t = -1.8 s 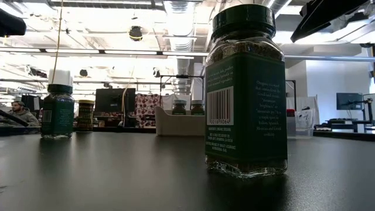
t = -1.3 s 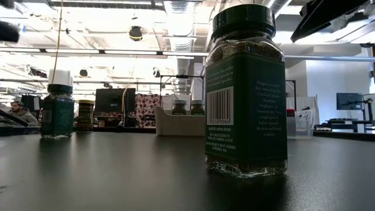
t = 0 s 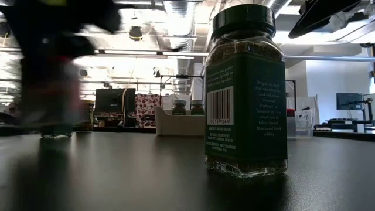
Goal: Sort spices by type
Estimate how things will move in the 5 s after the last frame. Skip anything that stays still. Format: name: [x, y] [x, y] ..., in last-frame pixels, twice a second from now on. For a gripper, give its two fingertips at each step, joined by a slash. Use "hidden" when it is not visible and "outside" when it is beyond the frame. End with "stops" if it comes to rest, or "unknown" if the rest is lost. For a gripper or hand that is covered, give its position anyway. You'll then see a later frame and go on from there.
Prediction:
red smoked paprika tin: [52, 93] [133, 93] [197, 96] [197, 110] [196, 120] stops
robot's left gripper: [55, 86]/[36, 79] [159, 77]/[156, 73] [185, 99]/[185, 96] [184, 112]/[184, 109] [184, 105]/[187, 102] [191, 58]/[194, 50] [152, 61]/[153, 50] [124, 56]/[122, 48] [129, 52]/[127, 43] [124, 55]/[121, 46] [121, 60]/[118, 51]
robot's right gripper: [291, 45]/[281, 55] [281, 49]/[277, 59] [267, 57]/[270, 66] [266, 58]/[270, 67] [266, 59]/[270, 68] [267, 59]/[270, 68] [260, 50]/[264, 62] [246, 51]/[255, 63] [240, 56]/[253, 68] [192, 62]/[202, 71] [180, 85]/[187, 90]

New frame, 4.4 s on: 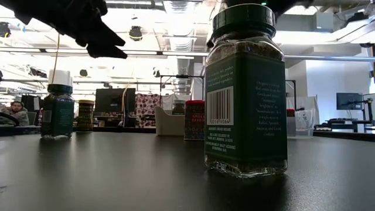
red smoked paprika tin: [196, 120] [196, 120] [196, 120] [196, 120] [196, 120] [197, 120] [200, 114] hidden hidden hidden [294, 103]
robot's left gripper: [126, 54]/[124, 44] [121, 60]/[118, 50] [119, 63]/[116, 54] stops
robot's right gripper: [201, 56]/[211, 67] [182, 82]/[190, 86] [181, 95]/[187, 97] [188, 114]/[192, 113] [188, 117]/[191, 118] [187, 124]/[191, 124] [192, 119]/[195, 120] [230, 81]/[228, 85] [268, 86]/[265, 88] [279, 110]/[275, 109] [284, 122]/[279, 120]

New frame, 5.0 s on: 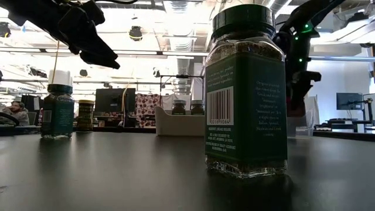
red smoked paprika tin: [294, 103] [294, 105] [295, 113] [295, 119] [294, 120] [294, 120] stops
robot's right gripper: [284, 122]/[279, 120] [283, 124]/[278, 123] [283, 126]/[277, 125] [281, 129]/[275, 128] [280, 129]/[276, 128] [283, 130]/[278, 128] [284, 131]/[278, 129] [282, 128]/[276, 126] [284, 128]/[278, 126] stops

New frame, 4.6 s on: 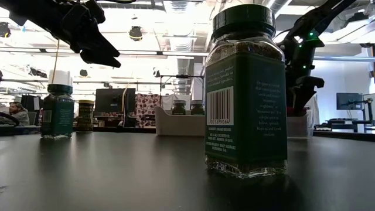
robot's left gripper: [120, 63]/[118, 54] [119, 63]/[118, 54] [119, 63]/[118, 54] [118, 64]/[120, 52] [118, 65]/[120, 53] [118, 65]/[121, 52] [121, 60]/[127, 46] [120, 63]/[128, 54] [102, 53]/[115, 51] [93, 80]/[108, 78] [85, 90]/[101, 93]
robot's right gripper: [285, 128]/[279, 126] [286, 127]/[277, 125] [283, 99]/[280, 102] [244, 80]/[255, 90] [224, 61]/[237, 70] [231, 78]/[247, 85] [237, 82]/[251, 92] [236, 72]/[244, 84] [233, 85]/[243, 95] [230, 77]/[242, 88] [230, 77]/[243, 91]

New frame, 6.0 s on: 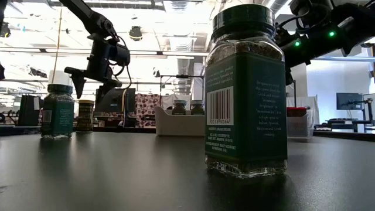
yellow-lidded spice jar: [85, 116] [85, 116] [85, 116] [85, 116] [85, 116] [85, 116] [85, 116] [84, 113] [92, 106] [113, 88] [147, 79]
robot's left gripper: [79, 94]/[95, 100] [78, 96]/[94, 102] [78, 98]/[94, 103] [79, 99]/[94, 105] [77, 100]/[93, 106] [78, 101]/[92, 106] [79, 101]/[91, 106] [77, 98]/[90, 102] [83, 91]/[96, 95] [103, 79]/[116, 80] [128, 57]/[139, 51]
robot's right gripper: [230, 77]/[243, 91] [230, 78]/[243, 91] [231, 80]/[244, 93] [231, 80]/[244, 93] [231, 80]/[244, 93] [231, 80]/[244, 93] [231, 80]/[244, 93] [231, 80]/[244, 93] [231, 80]/[244, 93] [249, 66]/[259, 79] [295, 65]/[301, 78]

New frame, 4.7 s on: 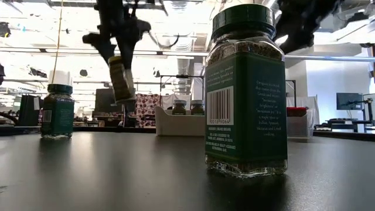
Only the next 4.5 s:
yellow-lidded spice jar: [122, 80] [164, 79] [207, 78] hidden hidden hidden hidden hidden hidden hidden
robot's left gripper: [114, 69]/[126, 68] [145, 56]/[157, 49] [200, 65]/[216, 59] [192, 95]/[211, 94] [198, 94]/[219, 93] [207, 94]/[234, 89] [208, 94]/[239, 87] [200, 68]/[225, 55] [209, 52]/[219, 41] [176, 48]/[179, 31]
robot's right gripper: [261, 56]/[269, 69] [315, 74]/[323, 84] [325, 71]/[327, 82] [325, 71]/[326, 82] [325, 71]/[325, 81] [325, 71]/[324, 81] [323, 70]/[322, 81] [317, 66]/[317, 79] [281, 49]/[281, 70] [252, 37]/[256, 62]

